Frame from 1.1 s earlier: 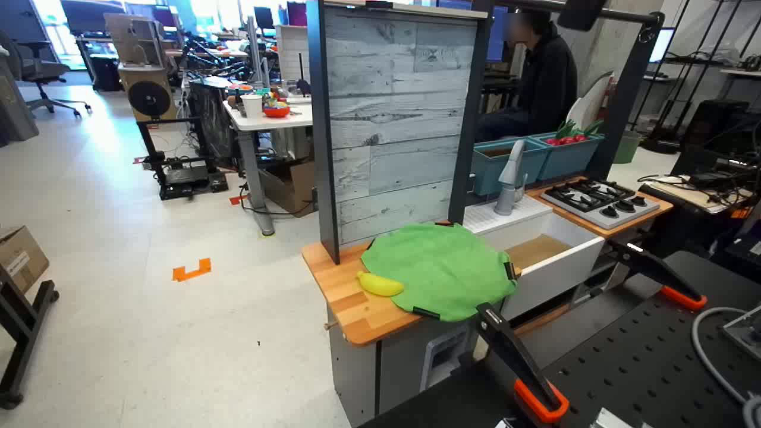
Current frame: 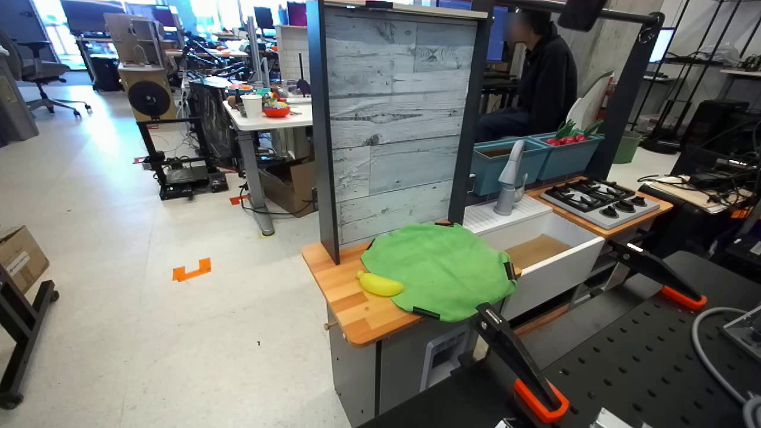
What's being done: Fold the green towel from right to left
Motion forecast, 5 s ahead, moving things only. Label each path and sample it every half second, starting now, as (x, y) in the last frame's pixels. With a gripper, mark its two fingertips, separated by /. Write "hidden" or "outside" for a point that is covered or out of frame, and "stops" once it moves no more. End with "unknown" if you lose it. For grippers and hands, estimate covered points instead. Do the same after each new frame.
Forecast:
yellow toy banana: (379, 284) (379, 284) (379, 284) (379, 284) (379, 284) (379, 284) (379, 284) (380, 284) (392, 289) (397, 291) (398, 292)
gripper: (574, 20)/outside (570, 64)/(484, 25) (571, 124)/(504, 103) (552, 167)/(495, 157) (563, 196)/(511, 190) (564, 234)/(516, 229) (552, 266)/(506, 262) (525, 279)/(497, 277) (515, 277)/(510, 277) (513, 276)/(510, 276) (492, 248)/(489, 248)

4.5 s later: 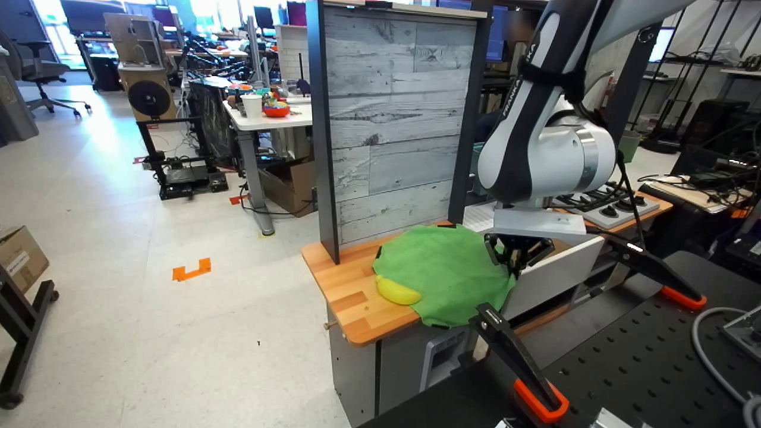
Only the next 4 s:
green towel: (446, 273) (438, 271) (431, 269) (426, 269) (423, 267) stops
gripper: (514, 277)/(510, 277) (494, 250)/(490, 250) (463, 227)/(459, 226) (431, 223)/(427, 222) (412, 229)/(409, 228) (404, 254)/(400, 253) (405, 257)/(387, 253) (414, 256)/(377, 246) (420, 254)/(381, 243)

